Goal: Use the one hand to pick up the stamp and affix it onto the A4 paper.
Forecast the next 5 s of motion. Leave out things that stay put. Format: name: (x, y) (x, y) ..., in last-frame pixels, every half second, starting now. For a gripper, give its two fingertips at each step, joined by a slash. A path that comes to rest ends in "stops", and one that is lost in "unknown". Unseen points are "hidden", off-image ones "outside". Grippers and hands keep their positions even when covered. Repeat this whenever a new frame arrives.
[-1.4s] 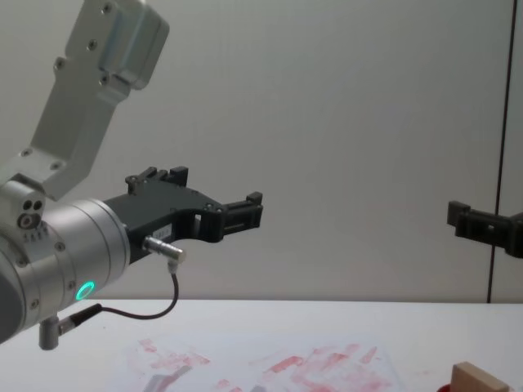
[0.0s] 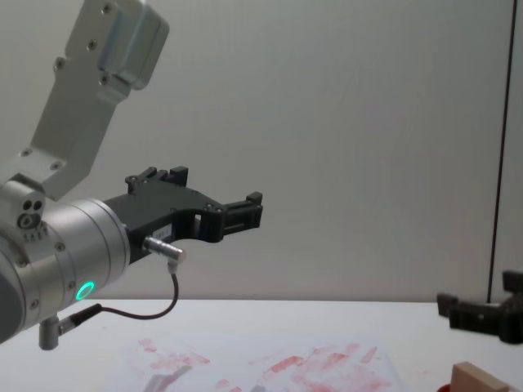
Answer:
wooden block stamp: (478, 390) (478, 390) (478, 390) (477, 389) (467, 371) (443, 326) (402, 326) (386, 369) (381, 388) (380, 390) (391, 354)
right gripper: (445, 305)/(510, 282) (443, 342)/(504, 315) (445, 370)/(496, 343) (454, 379)/(486, 362) (452, 364)/(471, 355) (429, 318)/(449, 308) (387, 318)/(407, 307) (372, 363)/(391, 353) (368, 385)/(387, 375) (366, 390)/(384, 380) (378, 349)/(397, 339)

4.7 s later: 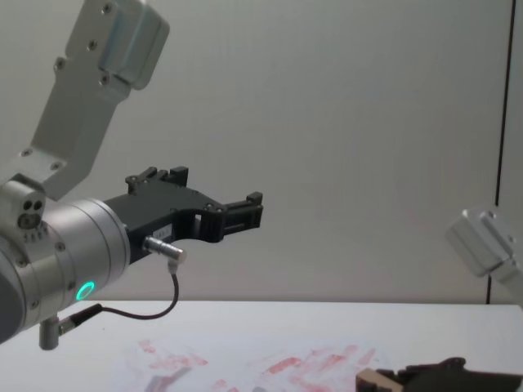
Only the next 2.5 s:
wooden block stamp: (379, 390) (400, 328) (436, 333) (462, 361) (472, 382) (473, 388)
right gripper: (365, 390)/(384, 380) (386, 321)/(406, 311) (422, 325)/(443, 315) (449, 355)/(468, 345) (454, 375)/(480, 362) (440, 357)/(487, 331)

